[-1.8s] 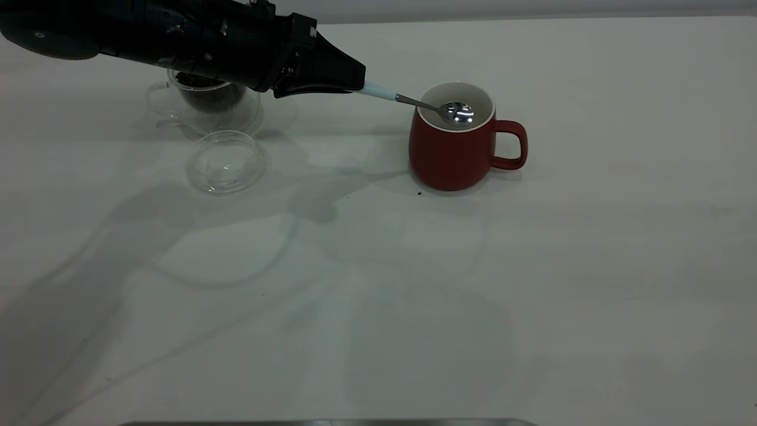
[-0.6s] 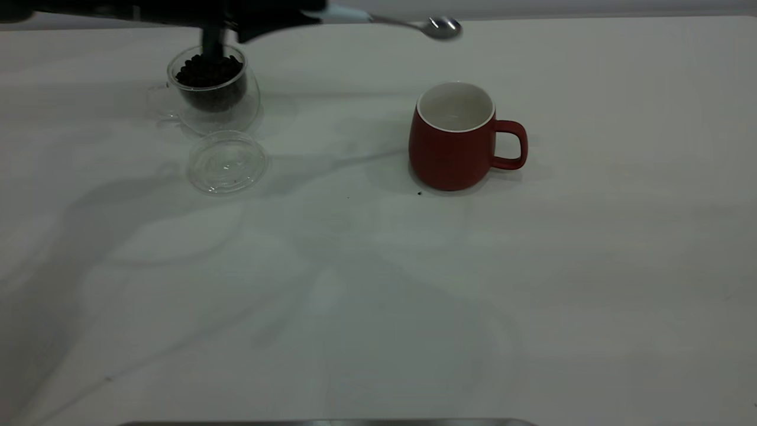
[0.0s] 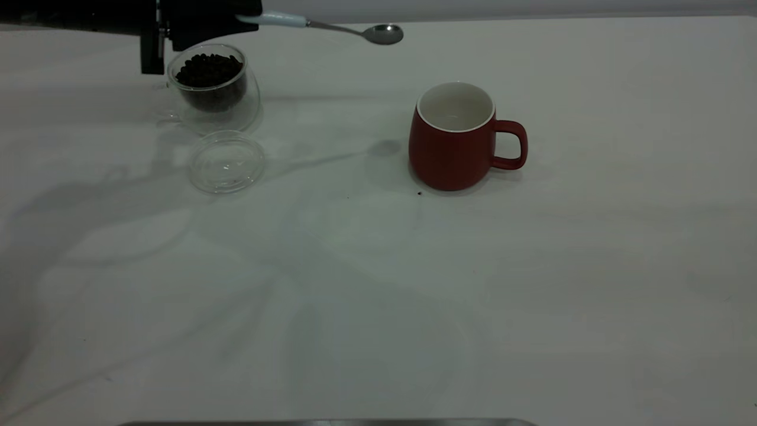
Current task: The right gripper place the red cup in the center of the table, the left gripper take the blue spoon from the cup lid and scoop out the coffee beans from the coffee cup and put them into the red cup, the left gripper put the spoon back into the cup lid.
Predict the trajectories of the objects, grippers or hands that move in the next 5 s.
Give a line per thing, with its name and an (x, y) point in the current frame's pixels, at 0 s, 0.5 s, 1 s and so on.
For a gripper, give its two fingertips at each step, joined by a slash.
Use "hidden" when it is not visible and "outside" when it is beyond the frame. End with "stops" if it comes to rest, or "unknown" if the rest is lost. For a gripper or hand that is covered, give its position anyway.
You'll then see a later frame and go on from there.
metal spoon with light blue handle: (322, 26) (247, 40) (188, 64) (161, 110) (150, 150) (174, 157) (182, 165) (187, 167) (191, 170) stops
robot's left gripper: (257, 23)/(259, 13) (179, 42)/(181, 32) (113, 63)/(114, 53) (82, 127)/(85, 118) (88, 152)/(92, 143) (115, 165)/(117, 156) (125, 175)/(126, 166) (133, 184)/(134, 175) (133, 184)/(134, 175) (132, 187)/(134, 176) (130, 200)/(136, 173)

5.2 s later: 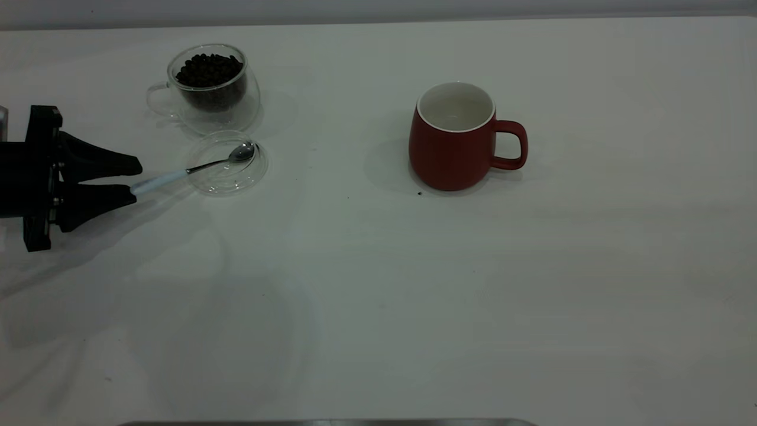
robot's left gripper: (130, 201)/(136, 172) (135, 209)/(141, 177) (140, 236)/(147, 203) (100, 221)/(114, 188) outside outside outside outside outside outside outside

